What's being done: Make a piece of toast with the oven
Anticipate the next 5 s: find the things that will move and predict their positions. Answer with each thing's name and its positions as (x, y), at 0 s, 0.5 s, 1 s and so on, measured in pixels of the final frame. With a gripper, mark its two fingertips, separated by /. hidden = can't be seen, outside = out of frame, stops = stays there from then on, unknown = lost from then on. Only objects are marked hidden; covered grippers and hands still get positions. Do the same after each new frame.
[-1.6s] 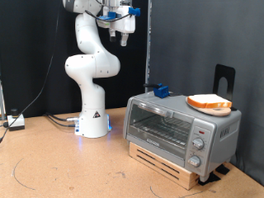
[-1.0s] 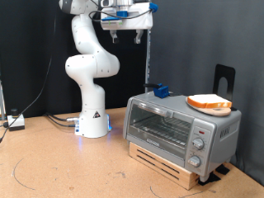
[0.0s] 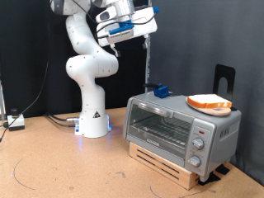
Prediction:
glass oven door with handle: (158, 130) (158, 130) (158, 130) (158, 130) (158, 130) (158, 130) (157, 130) (154, 134) (150, 140) (145, 146) (141, 150)
gripper: (121, 55)/(143, 49) (122, 60)/(142, 51) (122, 76)/(139, 66) (123, 89)/(141, 79) (124, 92)/(140, 81) (127, 107)/(143, 97) (129, 114)/(145, 104) (117, 116)/(136, 109) (105, 125)/(125, 118) (95, 136)/(117, 131) (95, 150)/(118, 144)

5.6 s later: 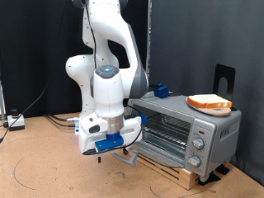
glass oven door with handle: (139, 153) (138, 159) (137, 164) stops
gripper: (101, 160)/(124, 154) (94, 169)/(118, 165) (91, 176)/(115, 173) (81, 178)/(106, 174) (87, 171)/(111, 163) (98, 146)/(116, 129) (98, 130)/(115, 113) (120, 112)/(124, 91) (126, 106)/(125, 87) (129, 88)/(123, 73) (136, 78)/(125, 66)

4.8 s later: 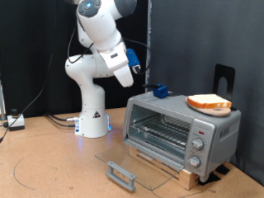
black spatula with blue grip block: (160, 90) (160, 90) (160, 90) (160, 90) (160, 90) (160, 90) (160, 90) (160, 90) (160, 90) (159, 86) (157, 81)
gripper: (129, 83)/(123, 68) (144, 68)/(129, 60) (152, 62)/(137, 55) (156, 67)/(142, 62) (155, 70)/(142, 66) (158, 76)/(145, 71) (163, 87)/(150, 82) (168, 95)/(155, 89) (169, 96)/(157, 90) (167, 94)/(160, 91) (165, 90)/(159, 87)

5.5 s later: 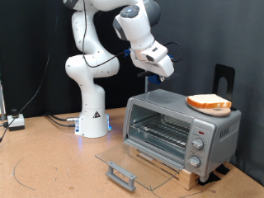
black spatula with blue grip block: (156, 76) (145, 80) (133, 83) (124, 85) (126, 89) (137, 94) (147, 99) (154, 99) (156, 103) (160, 101) (163, 99)
gripper: (161, 80)/(153, 77) (152, 83)/(145, 80) (137, 86)/(133, 83) (121, 89)/(118, 86) (125, 93)/(121, 90) (141, 97)/(137, 94) (147, 102)/(144, 99) (154, 103)/(151, 99) (156, 106)/(152, 102) (161, 105)/(157, 101) (162, 101)/(158, 98)

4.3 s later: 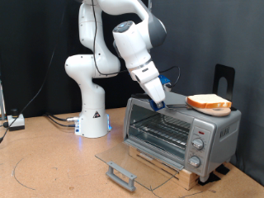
black spatula with blue grip block: (159, 102) (162, 100) (164, 98) (169, 98) (175, 99) (182, 101) (186, 101) (180, 96) (173, 91) (153, 90) (130, 90)
slice of bread: (209, 101) (209, 101) (209, 100) (209, 101) (211, 101) (212, 100) (211, 99) (205, 92) (198, 85) (179, 85) (157, 85)
gripper: (159, 106)/(156, 102) (161, 103)/(158, 99) (163, 101)/(159, 97) (168, 101)/(163, 98) (175, 103)/(170, 100) (182, 105)/(178, 101) (187, 104)/(182, 101) (181, 95)/(176, 92) (173, 92)/(169, 89) (152, 93)/(148, 90) (128, 93)/(126, 89)

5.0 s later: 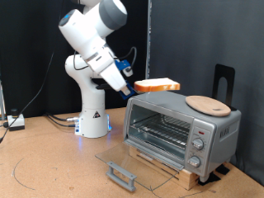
black spatula with blue grip block: (130, 90) (104, 91) (95, 93) (95, 102) (98, 117) (109, 125) (122, 126) (127, 128) (131, 130) (132, 129) (139, 125)
slice of bread: (157, 85) (133, 88) (124, 90) (123, 99) (125, 113) (132, 122) (144, 125) (149, 128) (153, 130) (153, 130) (158, 126)
gripper: (128, 93)/(126, 89) (101, 95)/(100, 92) (91, 97)/(90, 93) (95, 105)/(92, 102) (97, 121)/(93, 117) (108, 129)/(102, 125) (123, 129)/(116, 126) (135, 129)/(127, 126) (132, 133)/(125, 130) (132, 133)/(125, 130) (143, 128)/(135, 126)

